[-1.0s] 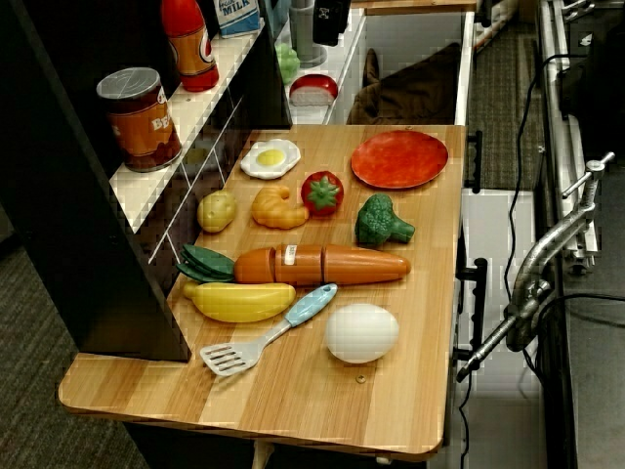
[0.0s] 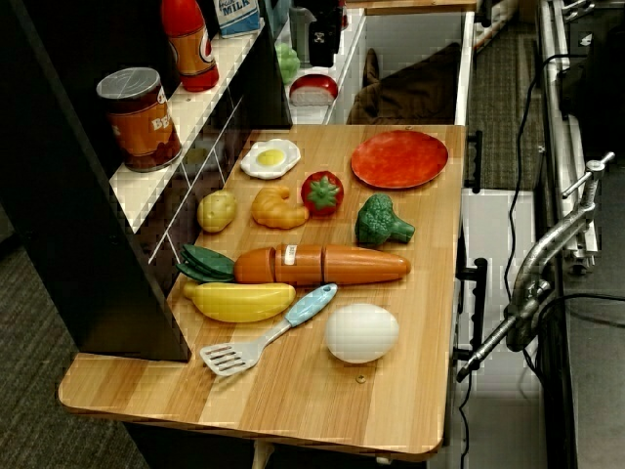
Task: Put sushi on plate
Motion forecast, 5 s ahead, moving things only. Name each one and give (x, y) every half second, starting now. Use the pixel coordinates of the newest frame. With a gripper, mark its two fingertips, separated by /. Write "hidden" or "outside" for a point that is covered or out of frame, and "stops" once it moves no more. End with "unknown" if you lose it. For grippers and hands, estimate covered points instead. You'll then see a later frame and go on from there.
red and white toy sushi: (313, 90) (313, 90) (313, 90) (313, 90) (313, 90) (313, 91) (312, 92) (316, 93) (320, 94) (334, 86) (360, 109)
black robot gripper: (321, 65)/(331, 50) (320, 71)/(329, 54) (318, 76)/(327, 59) (317, 81)/(326, 64) (314, 84)/(323, 67) (311, 86)/(320, 71) (308, 89)/(316, 74) (313, 95)/(322, 76) (318, 101)/(328, 78) (331, 97)/(345, 71) (346, 107)/(364, 82)

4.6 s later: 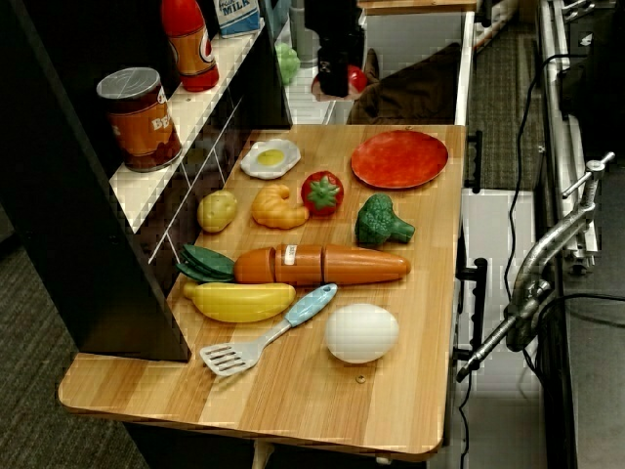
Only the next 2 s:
red and white toy sushi: (339, 83) (366, 115) (393, 148) (399, 150) (402, 151)
black robot gripper: (334, 95)/(351, 68) (349, 109)/(368, 85) (363, 124)/(385, 103) stops

